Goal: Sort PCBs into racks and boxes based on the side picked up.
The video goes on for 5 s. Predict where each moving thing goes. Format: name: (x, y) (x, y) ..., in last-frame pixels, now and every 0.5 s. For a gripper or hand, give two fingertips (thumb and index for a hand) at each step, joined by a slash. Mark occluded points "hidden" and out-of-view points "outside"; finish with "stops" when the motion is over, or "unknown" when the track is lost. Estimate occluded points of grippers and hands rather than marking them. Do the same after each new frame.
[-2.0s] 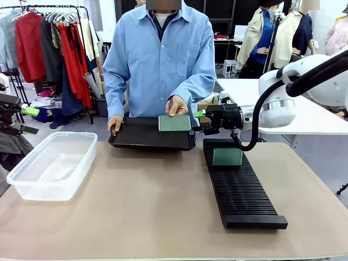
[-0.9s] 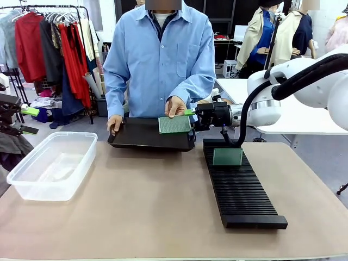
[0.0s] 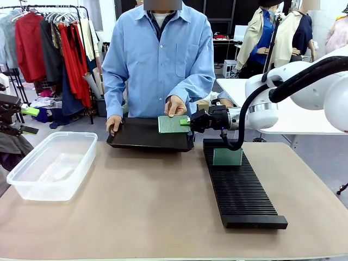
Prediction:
green circuit board: (175, 124) (173, 126) (174, 126) (174, 126) (174, 126) (175, 126) (175, 126) (175, 126) (182, 121) (214, 116) (240, 130)
hand on the right: (171, 116)/(166, 116) (170, 117)/(165, 116) (170, 117)/(166, 117) (170, 117)/(166, 117) (177, 119)/(175, 121) (188, 122)/(190, 128) (188, 121)/(190, 127) (189, 121)/(191, 127) (188, 122)/(190, 127) (191, 126)/(195, 126) (193, 125)/(197, 125)
robot's right gripper: (180, 124)/(180, 123) (179, 124)/(179, 124) (180, 124)/(180, 124) (180, 124)/(180, 124) (180, 124)/(180, 124) (180, 124)/(180, 124) (180, 124)/(180, 124) (180, 124)/(180, 124) (189, 120)/(189, 120) (223, 116)/(223, 116) (247, 129)/(247, 129)

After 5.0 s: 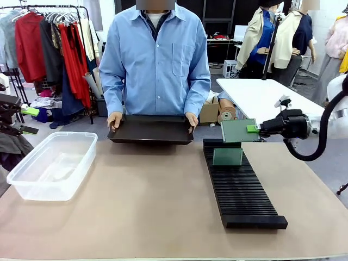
green circuit board: (240, 130) (244, 137) (246, 147) (243, 161) (241, 169) (241, 173) (241, 173) (240, 174) (240, 175) stops
robot's right gripper: (247, 129)/(247, 129) (254, 138)/(255, 137) (253, 146)/(253, 146) (249, 160)/(250, 160) (247, 170)/(247, 170) (248, 173)/(248, 173) (248, 173)/(248, 173) (247, 173)/(247, 174) (246, 175)/(246, 175) stops

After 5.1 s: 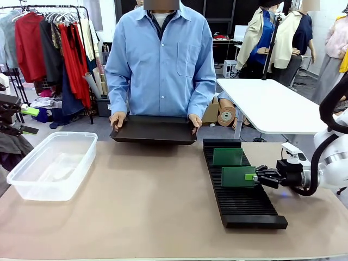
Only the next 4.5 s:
robot's right gripper: (245, 176)/(245, 176) (243, 177)/(244, 177) (244, 176)/(245, 177) (244, 170)/(248, 177) (245, 168)/(252, 177) (245, 168)/(252, 177) (245, 168)/(252, 177) (245, 168)/(252, 177) (247, 150)/(255, 159) (249, 133)/(260, 131)

